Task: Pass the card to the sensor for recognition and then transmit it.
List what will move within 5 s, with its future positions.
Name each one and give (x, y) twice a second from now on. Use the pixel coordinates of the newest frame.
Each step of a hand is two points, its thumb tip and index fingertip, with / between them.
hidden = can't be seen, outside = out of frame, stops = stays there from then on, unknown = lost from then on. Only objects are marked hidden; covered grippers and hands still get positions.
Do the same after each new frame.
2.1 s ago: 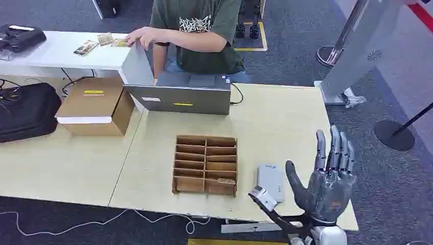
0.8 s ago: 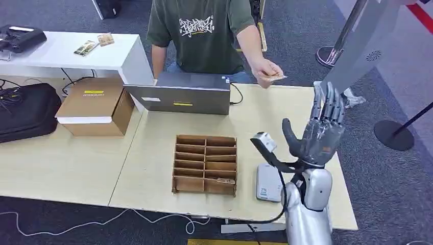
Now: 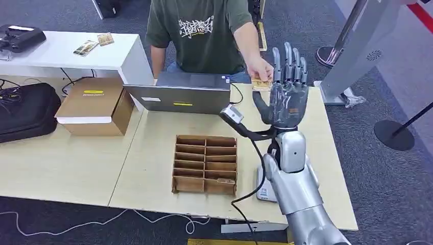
yellow printed card: (262, 83) (254, 87) (256, 83) (265, 86) (277, 93) (293, 105) (314, 121) (329, 144) (329, 162) (323, 163) (315, 168)
right robot hand: (256, 93)/(275, 49) (251, 96)/(265, 52) (255, 88)/(256, 81) (263, 88)/(267, 82) (276, 95)/(282, 90) (294, 106)/(300, 101) (315, 122)/(323, 117) (330, 145)/(337, 140) (331, 162)/(338, 158) (324, 164)/(332, 159) (316, 168)/(324, 165)
human hand on the left: (262, 78)/(269, 79) (258, 82)/(254, 84) (260, 78)/(259, 84) (263, 82)/(260, 88) (261, 87)/(260, 93) (255, 92)/(258, 97) (248, 91)/(251, 95) stops

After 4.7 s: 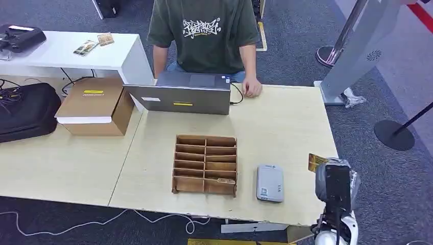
yellow printed card: (321, 164) (311, 171) (299, 173) (294, 177) (285, 181) (276, 184) (273, 182) (289, 170) (315, 152) (339, 143) (314, 115)
right robot hand: (322, 164)/(329, 160) (313, 171)/(320, 168) (300, 173)/(307, 170) (296, 175)/(302, 173) (286, 180)/(293, 177) (279, 181)/(286, 179) (276, 179)/(283, 177) (289, 167)/(296, 164) (313, 148)/(318, 144) (339, 144)/(339, 139) (315, 119)/(312, 112)
human hand on the left: (245, 91)/(248, 95) (245, 91)/(248, 95) (245, 91)/(248, 95) (245, 91)/(248, 95) (245, 91)/(248, 95) (245, 91)/(248, 95) (244, 91)/(247, 95) (245, 89)/(247, 94) (247, 85)/(247, 91) (254, 74)/(248, 82) (255, 63)/(248, 72)

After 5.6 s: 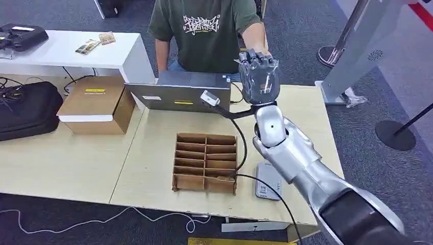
yellow printed card: (246, 59) hidden hidden hidden (221, 45) (194, 44) (160, 43) (127, 43) stops
right robot hand: (244, 64)/(242, 55) (237, 59)/(234, 49) (238, 59)/(236, 48) (241, 59)/(239, 43) (245, 59)/(242, 34) (267, 66)/(271, 35) (293, 74)/(307, 38) (319, 83)/(344, 41) (323, 117)/(348, 76) (324, 150)/(347, 110) (325, 162)/(349, 120)
human hand on the left: (250, 54)/(247, 60) (244, 49)/(241, 55) (243, 47)/(240, 54) (237, 46)/(233, 51) (226, 43)/(220, 48) (218, 30)/(214, 34) (210, 16)/(209, 17) (202, 1)/(204, 0) (204, 0)/(206, 0) stops

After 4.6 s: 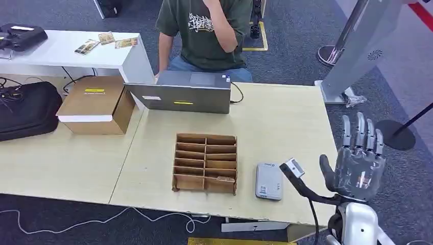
right robot hand: (323, 156)/(346, 116) (325, 163)/(350, 120) (292, 173)/(306, 131) (274, 187)/(282, 144) (264, 200)/(269, 157) (264, 210)/(268, 167) (259, 216)/(264, 171) (246, 215)/(252, 171) (235, 204)/(242, 163) (227, 196)/(232, 158) (224, 195)/(227, 158)
human hand on the left: (206, 0)/(207, 0) (206, 0)/(207, 0) (208, 0)/(209, 0) (208, 0)/(209, 0) (207, 10)/(208, 9) (209, 36)/(207, 33) (239, 80)/(240, 83) (245, 89)/(247, 95) stops

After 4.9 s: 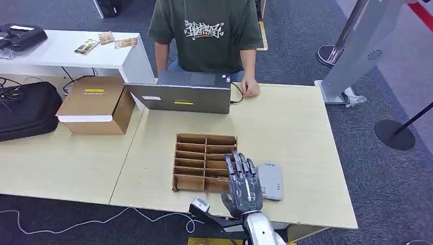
right robot hand: (224, 194)/(227, 157) (225, 200)/(227, 162) (223, 200)/(220, 162) (222, 199)/(216, 163) (226, 198)/(221, 161) (230, 196)/(225, 160) (228, 197)/(223, 161) (227, 198)/(220, 162) (226, 198)/(219, 162) (227, 192)/(223, 159) (227, 185)/(225, 171)

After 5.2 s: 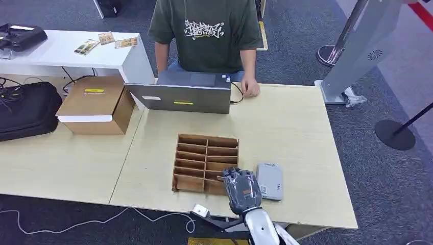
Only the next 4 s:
yellow printed card: (226, 179) (229, 180) (245, 157) (290, 149) (336, 163) (375, 171) (378, 150) (347, 111) (312, 71)
right robot hand: (227, 183)/(225, 176) (229, 183)/(227, 177) (248, 160)/(248, 153) (298, 154)/(304, 148) (344, 171)/(352, 167) (383, 182)/(394, 179) (389, 164)/(401, 159) (355, 120)/(365, 113) (319, 76)/(327, 68)

